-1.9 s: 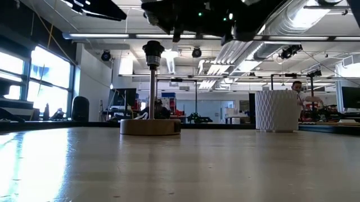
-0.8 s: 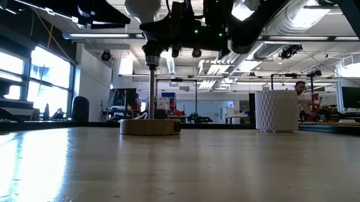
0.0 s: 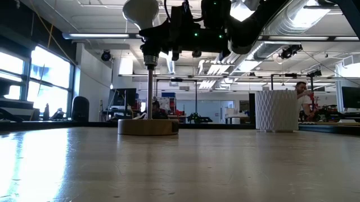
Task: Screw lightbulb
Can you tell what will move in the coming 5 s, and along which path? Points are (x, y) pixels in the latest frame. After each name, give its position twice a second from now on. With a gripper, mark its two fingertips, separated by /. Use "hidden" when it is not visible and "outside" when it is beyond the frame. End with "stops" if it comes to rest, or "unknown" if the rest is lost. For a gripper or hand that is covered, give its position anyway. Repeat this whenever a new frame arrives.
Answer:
white light bulb: (142, 16) (149, 17) (155, 16) (157, 15) (156, 15) (149, 16) stops
robot's left gripper: outside (154, 10)/(154, 9) (158, 10)/(159, 10) (161, 3)/(162, 2) outside outside outside (112, 43)/(112, 43) (128, 19)/(128, 18) (130, 18)/(131, 18) (131, 4)/(131, 4)
robot's right gripper: (139, 35)/(141, 40) (141, 35)/(143, 43) (150, 27)/(154, 40) (167, 32)/(174, 41) (172, 32)/(180, 39) (172, 31)/(180, 38) (179, 7)/(186, 15) (178, 13)/(185, 20) (160, 21)/(164, 32) (148, 27)/(154, 39) (148, 20)/(152, 34)

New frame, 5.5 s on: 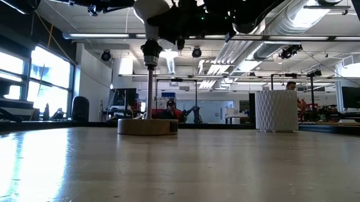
white light bulb: (151, 16) (151, 11) (150, 11) (151, 13) (152, 18) (153, 22) (153, 23) (155, 26) stops
lamp with round wooden base: (150, 92) (141, 88) (142, 90) (149, 91) (150, 92) (150, 93) (150, 94) (154, 95) stops
robot's left gripper: (135, 2)/(136, 2) outside (136, 1)/(136, 1) (131, 11)/(132, 11) (131, 11)/(131, 10) (136, 21)/(137, 20) (140, 15)/(140, 14) (134, 14)/(135, 13) (137, 30)/(137, 30) (144, 44)/(144, 44) (149, 36)/(149, 36)
robot's right gripper: (148, 20)/(149, 29) (147, 16)/(149, 23) (146, 18)/(147, 27) (155, 13)/(157, 24) (171, 20)/(176, 29) outside (163, 10)/(164, 11) (177, 22)/(178, 22) (174, 16)/(174, 16) (191, 4)/(191, 4) (170, 10)/(170, 10)

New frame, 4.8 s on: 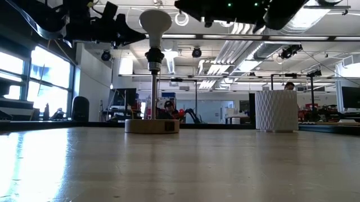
white light bulb: (155, 26) (155, 26) (155, 26) (158, 26) (159, 26) (159, 26) (160, 26) (161, 26) (161, 20) (161, 20) (163, 24)
robot's left gripper: (146, 37)/(146, 37) (154, 36)/(154, 36) (150, 33)/(150, 33) (144, 37)/(144, 37) (145, 29)/(145, 29) (147, 33)/(147, 33) (144, 34)/(144, 34) (146, 22)/(146, 22) (142, 30)/(142, 30) (147, 19)/(147, 19) (141, 21)/(141, 21)
robot's right gripper: (175, 6)/(175, 6) (167, 12)/(167, 12) (169, 18)/(169, 18) (178, 29)/(178, 29) (176, 12)/(176, 12) (177, 40)/(178, 42) (176, 24)/(178, 32) (175, 9)/(174, 20) outside/(180, 6) (177, 12)/(177, 24) (185, 3)/(187, 14)

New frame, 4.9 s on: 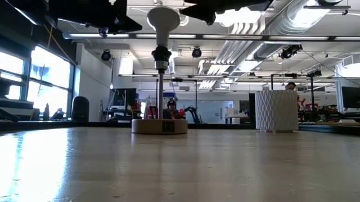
robot's left gripper: (142, 26)/(142, 26) (146, 7)/(146, 7) (146, 27)/(146, 27) (149, 14)/(149, 14) (147, 29)/(147, 29) (147, 11)/(147, 11) (147, 27)/(147, 27) (146, 4)/(146, 4) (153, 11)/(153, 11) (148, 23)/(148, 23) (152, 11)/(152, 11)
robot's right gripper: outside/(183, 11) (180, 3)/(181, 15) outside (178, 12)/(180, 23) outside/(177, 2) (179, 14)/(182, 22) outside (183, 17)/(186, 25) (182, 10)/(182, 20) outside/(180, 7) (182, 21)/(184, 29)

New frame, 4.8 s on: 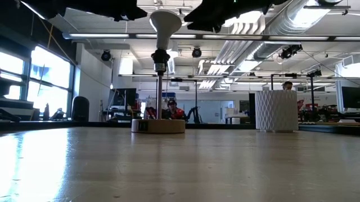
white light bulb: (165, 27) (165, 28) (166, 30) (166, 31) (168, 31) (169, 32) (170, 33) (170, 33) (170, 34) (172, 34) (171, 21)
lamp with round wooden base: (159, 95) (159, 95) (160, 96) (161, 97) (162, 97) (164, 97) (166, 97) (166, 97) (167, 97) (169, 98) (182, 99)
robot's left gripper: (148, 13)/(148, 13) (152, 15)/(152, 15) (151, 21)/(151, 21) (150, 25)/(150, 25) (154, 17)/(154, 17) (154, 24)/(154, 24) (151, 32)/(151, 32) (154, 38)/(154, 38) (157, 56)/(157, 56) (161, 62)/(161, 62) (162, 62)/(162, 62)
robot's right gripper: (185, 21)/(188, 28) (180, 16)/(182, 25) (179, 4)/(178, 16) (187, 15)/(189, 21) (181, 31)/(181, 31) (181, 28)/(181, 28) (184, 12)/(184, 12) (180, 42)/(182, 47) (161, 47)/(164, 51) (162, 45)/(164, 48) (157, 41)/(160, 44)

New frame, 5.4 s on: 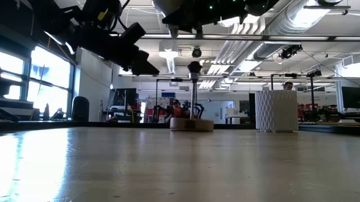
white light bulb: (170, 10) (194, 11) (211, 11) (211, 9) (209, 7) (203, 13) (197, 20) (196, 20) (196, 20) (195, 22) (194, 24)
robot's left gripper: (159, 72)/(159, 72) (165, 73)/(167, 74) (192, 91)/(198, 91) (199, 92)/(200, 92) (203, 88)/(204, 87) (200, 88)/(202, 88) (196, 91)/(199, 91) (193, 84)/(196, 83) (192, 81)/(195, 80) (187, 72)/(190, 71) (182, 41)/(184, 39)
robot's right gripper: (164, 22)/(167, 26) (193, 22)/(195, 26) (205, 23)/(207, 27) (204, 23)/(206, 28) (198, 3)/(198, 10) (189, 18)/(190, 24) (186, 30)/(187, 36) (186, 32)/(188, 37) (186, 33)/(188, 39) (184, 39)/(186, 44) (184, 43)/(186, 48)

